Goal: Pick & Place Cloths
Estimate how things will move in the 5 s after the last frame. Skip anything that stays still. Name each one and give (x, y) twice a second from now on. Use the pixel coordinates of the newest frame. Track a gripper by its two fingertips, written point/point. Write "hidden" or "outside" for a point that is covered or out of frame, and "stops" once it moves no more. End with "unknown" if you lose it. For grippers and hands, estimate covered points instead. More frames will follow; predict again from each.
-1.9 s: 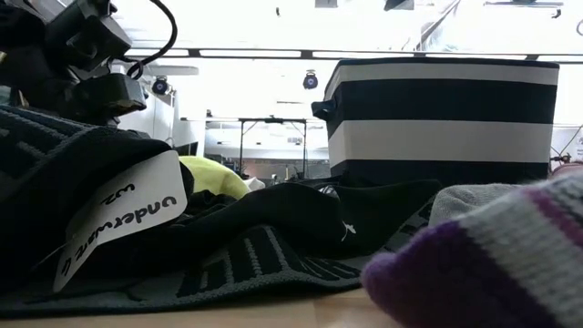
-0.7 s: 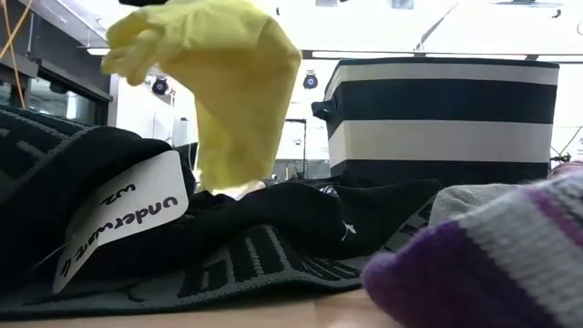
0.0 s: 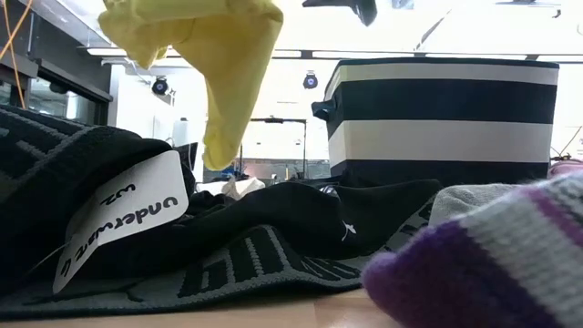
yellow cloth: (208, 55) (210, 55) (207, 54) (196, 52) (191, 55) (201, 57) (207, 55) (207, 53) (208, 52) (253, 43) (329, 31)
robot's right gripper: outside/(301, 4) outside/(296, 17) outside/(270, 21) outside/(243, 21) outside/(210, 23) outside/(205, 19) outside/(207, 11) outside/(204, 1) outside/(206, 0) outside outside

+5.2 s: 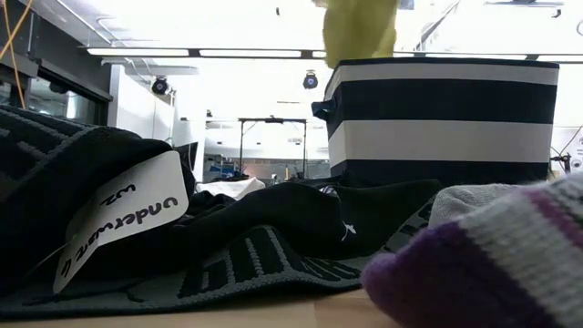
yellow cloth: (360, 26) (409, 54) (426, 87) hidden hidden hidden hidden hidden hidden hidden hidden
robot's left gripper: outside outside (173, 9)/(161, 1) (172, 16)/(163, 9) (170, 21)/(162, 14) (174, 40)/(170, 39) (189, 91)/(187, 98) (200, 130)/(198, 130) (192, 175)/(194, 176) (204, 184)/(215, 179) (198, 194)/(213, 189)
robot's right gripper: outside (393, 41)/(398, 43) (405, 85)/(411, 85) (414, 105)/(421, 105) (406, 104)/(428, 104) (393, 80)/(419, 87) (383, 67)/(408, 77) (381, 57)/(401, 68) stops

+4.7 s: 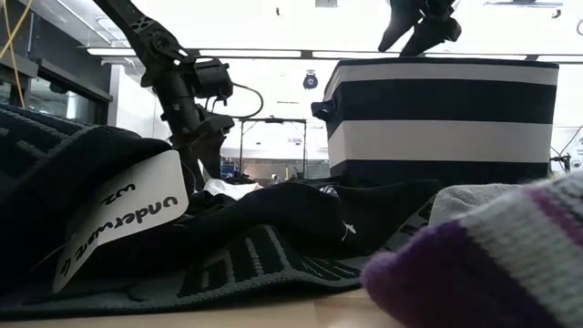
white cloth with tag: (231, 191) (231, 190) (230, 189) (230, 183) (239, 138) (256, 81) (250, 61) (225, 57) (220, 42) (232, 39) (253, 45)
robot's left gripper: (202, 185)/(216, 179) (193, 206)/(209, 203) (193, 209)/(197, 209) (203, 186)/(203, 186) (226, 107)/(226, 107) (252, 37)/(252, 37) (257, 25)/(257, 25) (264, 8)/(264, 8) outside outside outside
robot's right gripper: (381, 53)/(399, 64) (380, 52)/(399, 64) (380, 52)/(400, 65) (378, 48)/(396, 60) (355, 6)/(367, 25) outside/(320, 13) (263, 13)/(276, 27) (224, 20)/(246, 36) outside/(242, 18) (234, 20)/(237, 22) (248, 34)/(251, 36)

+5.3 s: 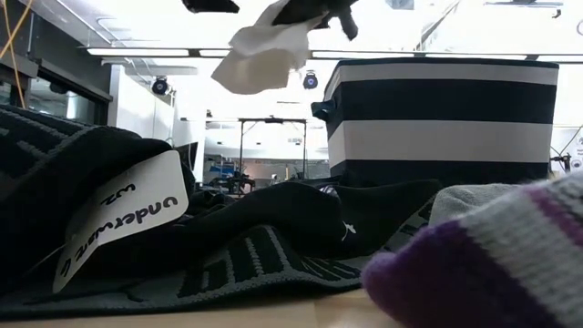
white cloth with tag: (266, 49) (373, 3) (551, 0) hidden hidden (571, 48) (571, 48) hidden hidden hidden hidden
robot's left gripper: (238, 9)/outside (228, 22)/(225, 1) (229, 23)/(226, 1) (225, 30)/(222, 9) (225, 30)/(222, 9) (225, 31)/(222, 9) (225, 31)/(222, 9) (224, 32)/(222, 10) (222, 34)/(220, 12) stops
robot's right gripper: (277, 25)/(279, 27) outside outside outside outside outside outside outside outside outside outside

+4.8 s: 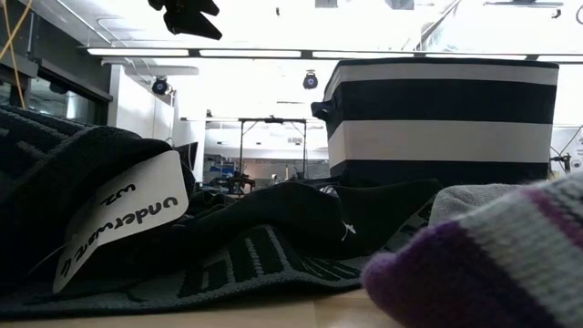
robot's right gripper: outside outside (447, 38)/(467, 66) (404, 133)/(445, 135) (381, 169)/(422, 165) (347, 180)/(387, 180) (346, 218)/(386, 213) (349, 228)/(386, 223) (357, 230)/(375, 228) (354, 227)/(355, 227) (341, 191)/(341, 191)

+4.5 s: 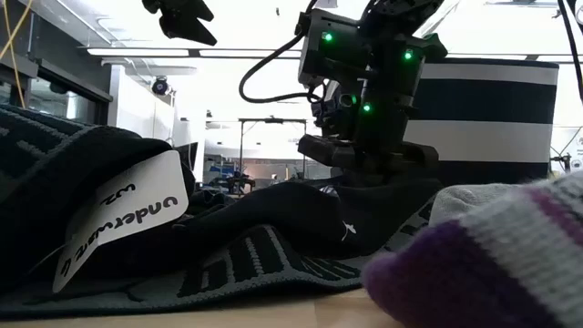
pink and grey sock: hidden hidden hidden (304, 90) (292, 73) (279, 57) (270, 45) (266, 38) (266, 37) (261, 42) (219, 62)
robot's left gripper: (215, 42)/(213, 20) (215, 42)/(213, 20) (215, 42)/(213, 19) (225, 54)/(226, 33) (237, 69)/(238, 53) (263, 36)/(262, 6) (268, 25)/outside (267, 23)/outside (264, 14)/(264, 13) (264, 14)/(264, 14) (231, 45)/(231, 45)
robot's right gripper: (354, 227)/(355, 227) (341, 191)/(341, 191) (312, 110)/(313, 110) (290, 40)/(290, 40) (288, 32)/(288, 32) (281, 17)/(282, 17) outside outside outside outside outside

